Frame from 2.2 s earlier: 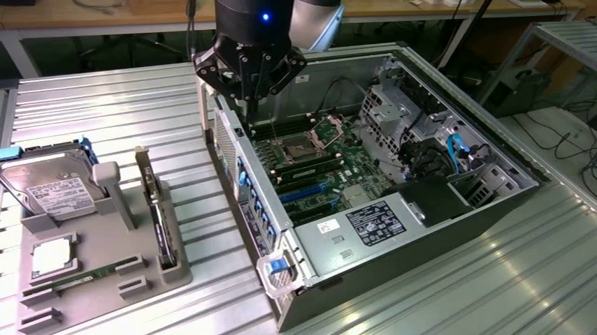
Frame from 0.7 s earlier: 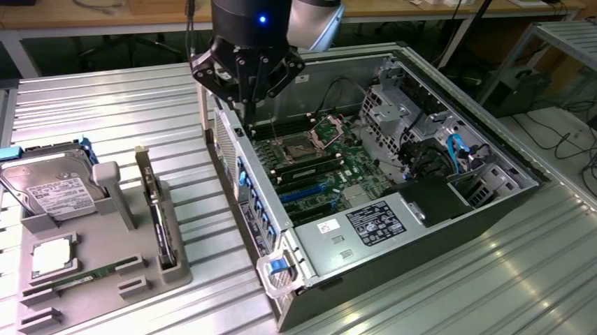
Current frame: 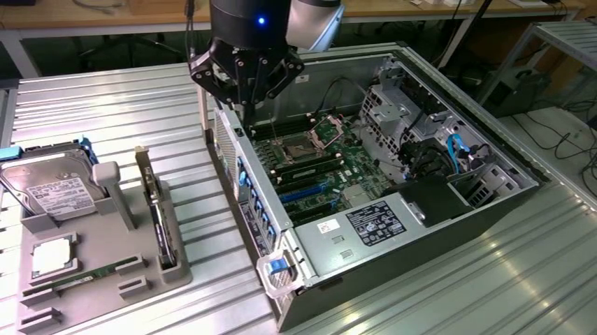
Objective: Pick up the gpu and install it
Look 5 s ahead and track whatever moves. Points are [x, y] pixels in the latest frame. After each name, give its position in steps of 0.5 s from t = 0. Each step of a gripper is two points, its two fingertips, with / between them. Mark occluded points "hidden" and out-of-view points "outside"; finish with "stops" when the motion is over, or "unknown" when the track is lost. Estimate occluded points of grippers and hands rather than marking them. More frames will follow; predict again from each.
gripper: [248, 121]/[247, 121] [247, 123]/[247, 123] [246, 124]/[246, 124] [243, 125]/[243, 125] [238, 127]/[237, 127] [233, 129]/[233, 129] [229, 130]/[229, 130] [226, 131]/[225, 131] [222, 132]/[221, 132] [218, 133]/[217, 133] [214, 135]/[213, 135]

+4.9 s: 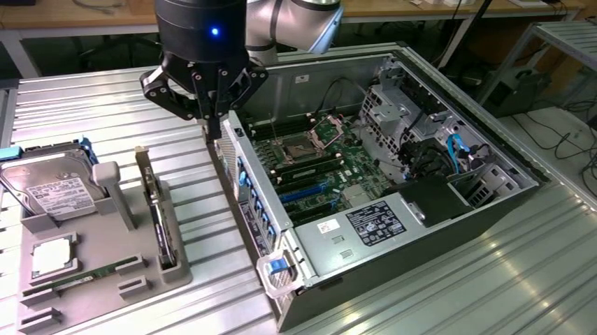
gripper: [214, 135]/[214, 135] [211, 136]/[211, 136] [208, 138]/[207, 138] [205, 139]/[204, 139] [202, 141]/[202, 141] [199, 143]/[198, 143] [194, 145]/[194, 145] [186, 146]/[185, 146] [180, 144]/[180, 144] [177, 143]/[176, 143] [172, 143]/[172, 143]

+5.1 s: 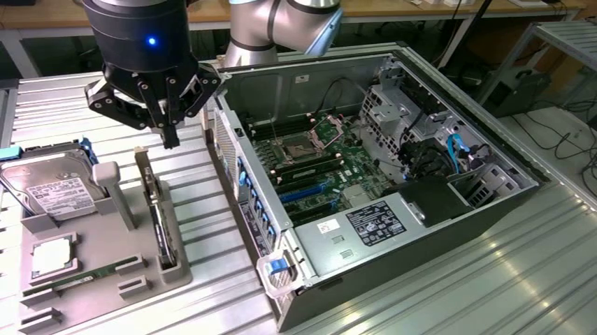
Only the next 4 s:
gripper: [172, 143]/[171, 143] [168, 143]/[168, 143] [165, 144]/[165, 144] [162, 145]/[161, 145] [156, 146]/[155, 146] [151, 147]/[150, 148] [148, 149]/[147, 149] [142, 150]/[142, 150] [139, 152]/[138, 152]

